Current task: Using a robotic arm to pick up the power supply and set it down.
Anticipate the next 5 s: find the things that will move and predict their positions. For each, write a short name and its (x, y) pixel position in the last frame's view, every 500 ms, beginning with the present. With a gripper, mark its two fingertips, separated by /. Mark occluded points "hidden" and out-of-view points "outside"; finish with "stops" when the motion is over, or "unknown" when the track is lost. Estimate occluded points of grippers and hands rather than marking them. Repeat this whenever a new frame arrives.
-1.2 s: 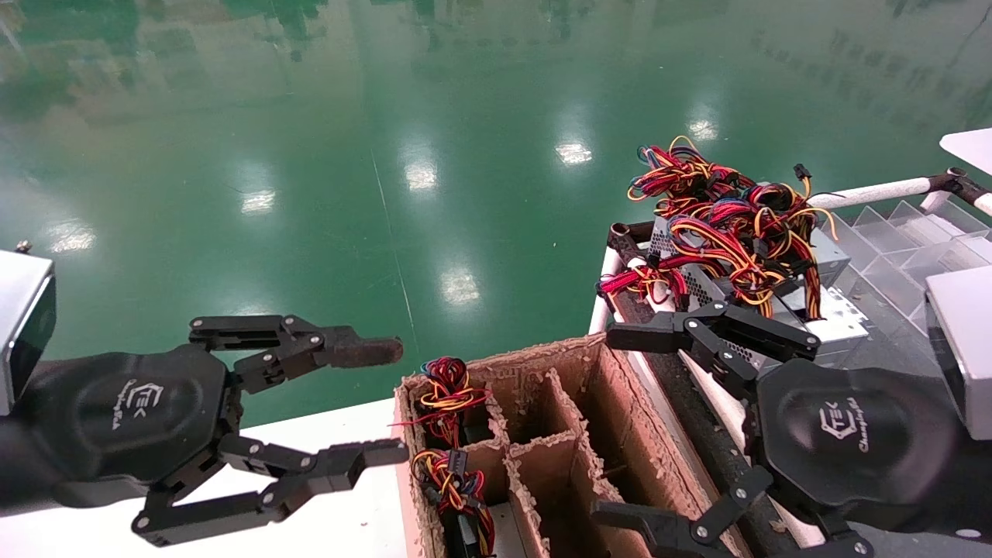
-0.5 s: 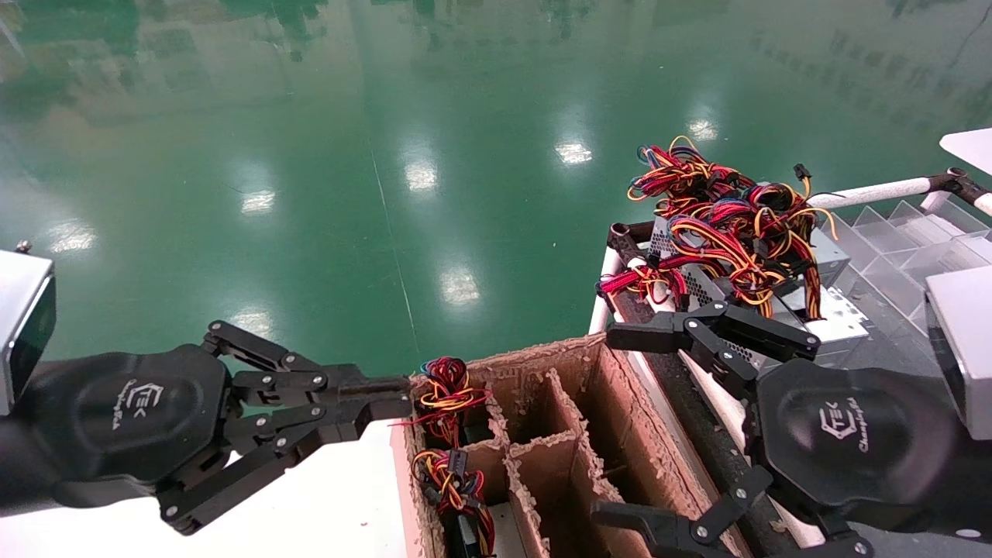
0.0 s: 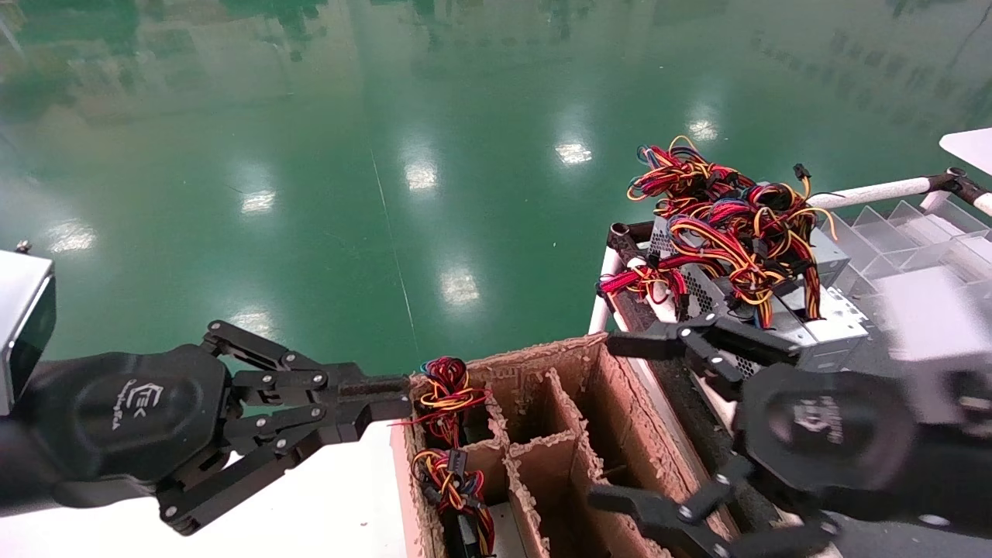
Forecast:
grey power supply with colored cables: (474, 519) (474, 519) (474, 519) (474, 518) (472, 515) (476, 503) (498, 456) (639, 308) (794, 211) (920, 251) (939, 316)
left gripper: (409, 384)/(411, 405) (404, 360)/(409, 438) (391, 337)/(397, 472) (383, 328)/(389, 486) stops
right gripper: (606, 344)/(587, 496) (540, 416)/(521, 534) (484, 445)/(459, 541) (462, 449)/(436, 518) (449, 458)/(431, 499) (448, 447)/(437, 466) (493, 360)/(485, 377) (672, 175)/(660, 193) (780, 64)/(764, 82) outside outside

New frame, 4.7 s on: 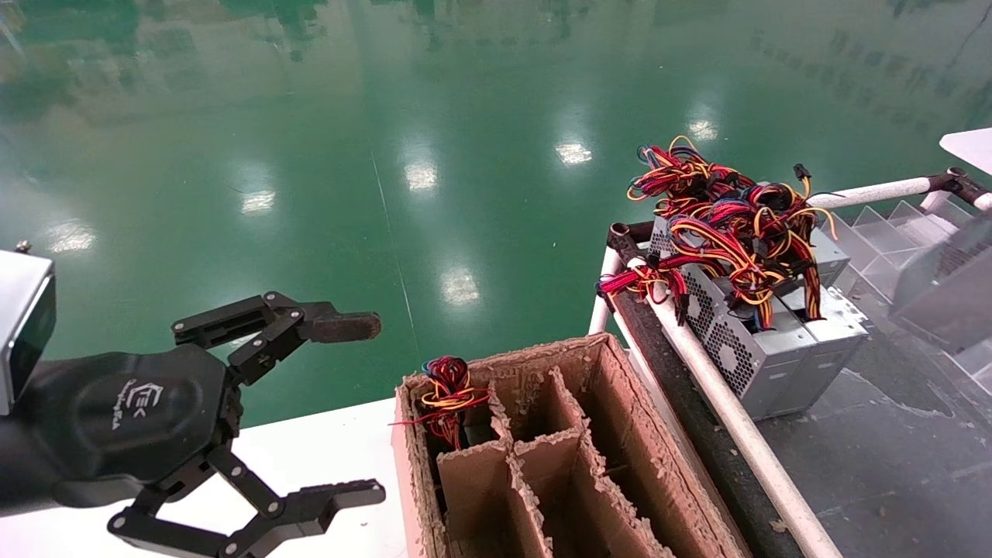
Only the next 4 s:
grey power supply with colored cables: (956, 284) (927, 338) (882, 320) (855, 308) (848, 315) stops
right gripper: outside outside (899, 192)/(890, 211) (887, 191)/(869, 206) (915, 179)/(879, 199) (918, 146)/(860, 185) (832, 161)/(780, 229) (733, 209)/(696, 308) (628, 308)/(609, 463)

